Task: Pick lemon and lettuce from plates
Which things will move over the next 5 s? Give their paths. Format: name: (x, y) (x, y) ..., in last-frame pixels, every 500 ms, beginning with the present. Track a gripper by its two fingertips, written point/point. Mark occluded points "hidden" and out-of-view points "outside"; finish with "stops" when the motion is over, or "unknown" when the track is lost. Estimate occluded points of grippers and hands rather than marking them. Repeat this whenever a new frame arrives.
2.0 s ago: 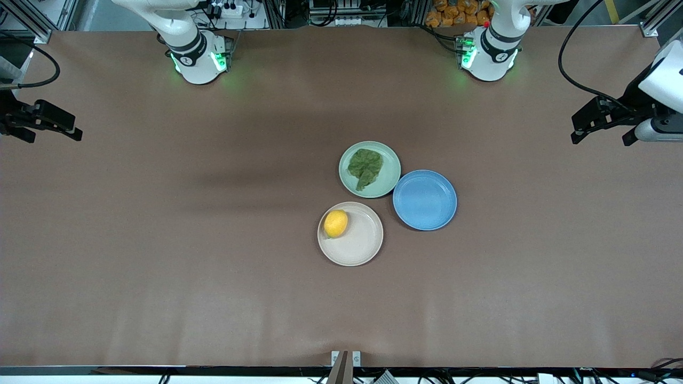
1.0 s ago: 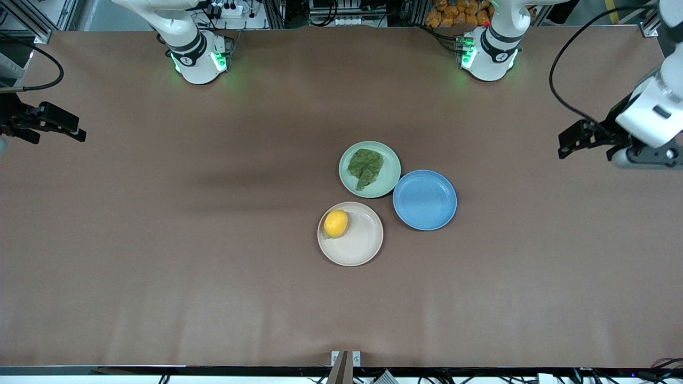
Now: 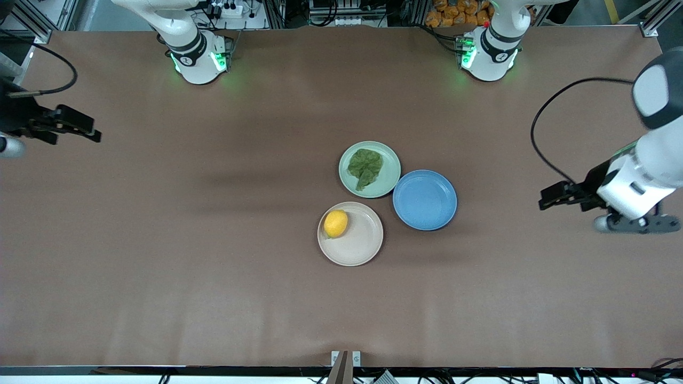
green lettuce leaf: (365, 167) (365, 167) (365, 167) (365, 167) (365, 167) (365, 167) (365, 167) (365, 169) (316, 179) (251, 192) (187, 205)
robot's left gripper: (542, 206)/(581, 207) (493, 227)/(528, 229) (492, 235)/(526, 237) (493, 239)/(527, 241) (488, 245)/(521, 246) (484, 247)/(517, 248) (481, 247)/(514, 249) (459, 255)/(491, 257) (457, 259)/(489, 259) (438, 265)/(469, 264) (380, 253)/(409, 255)
robot's right gripper: (56, 140)/(97, 138) (144, 150)/(181, 152) (154, 150)/(191, 153) (279, 149)/(313, 156) (342, 145)/(371, 153) (355, 162)/(378, 169) (349, 174)/(369, 180) (355, 179)/(364, 182) (358, 181)/(358, 181) (314, 179)/(315, 179) (197, 208)/(198, 208)

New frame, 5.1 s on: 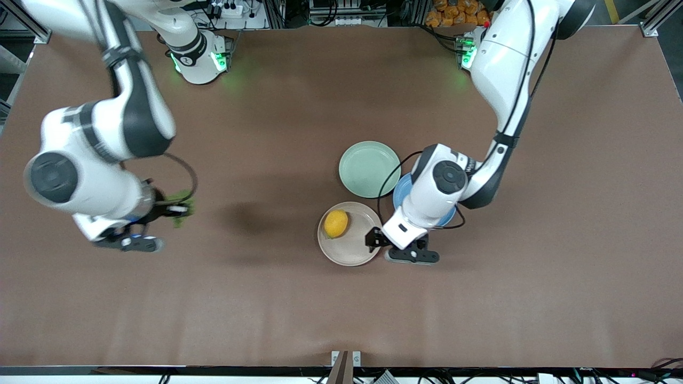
yellow lemon: (336, 223) (336, 223) (336, 224) (336, 224) (340, 227) (352, 232) (414, 227) (485, 221) (504, 214) (511, 211) (514, 211)
green lettuce leaf: (175, 207) (166, 231) (167, 236) (171, 238) stops
robot's left gripper: (370, 250)/(399, 252) (336, 236)/(364, 239) (328, 228)/(356, 232) (324, 221)/(351, 226) (325, 220)/(344, 223) (339, 226)/(359, 228) (404, 226)/(427, 224) (476, 217)/(498, 216) (501, 208)/(523, 207) (499, 206)/(526, 205) (506, 216)/(537, 215)
robot's right gripper: (174, 214)/(175, 214) (155, 237)/(155, 237) (161, 246)/(169, 247) (115, 247)/(145, 252) (52, 224)/(91, 231) (19, 188)/(62, 194) (14, 172)/(58, 178) outside/(47, 158) (8, 133)/(57, 135) (4, 123)/(53, 126) (33, 132)/(77, 135)

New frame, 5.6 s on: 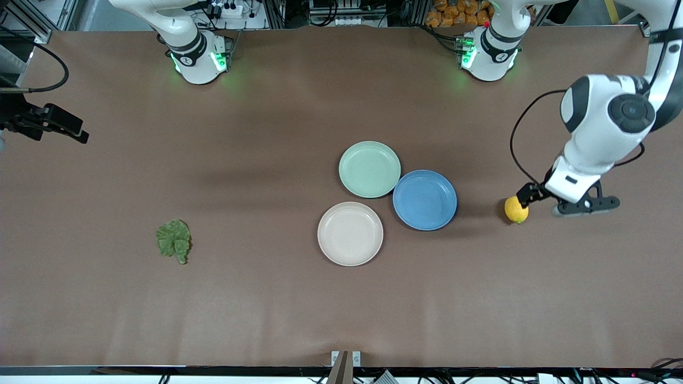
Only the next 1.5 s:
robot's left gripper: (524, 206)/(557, 201) (533, 189)/(569, 185) (547, 157)/(591, 154) (563, 153)/(608, 152)

